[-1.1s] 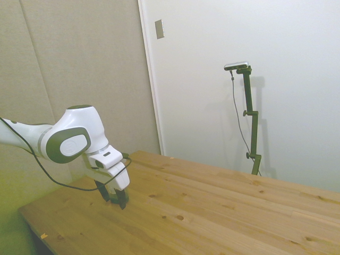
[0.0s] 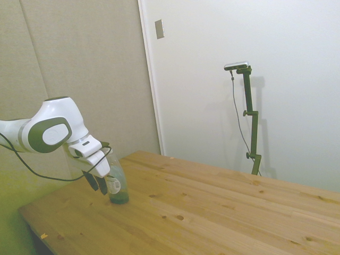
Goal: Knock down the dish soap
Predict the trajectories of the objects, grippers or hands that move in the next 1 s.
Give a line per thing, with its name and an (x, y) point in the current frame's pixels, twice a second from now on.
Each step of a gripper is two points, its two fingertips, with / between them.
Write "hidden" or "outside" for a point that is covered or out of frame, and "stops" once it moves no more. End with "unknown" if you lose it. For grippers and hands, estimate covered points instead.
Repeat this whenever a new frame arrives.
gripper: (106, 190)/(97, 186) (106, 183)/(103, 182) (116, 174)/(116, 174)

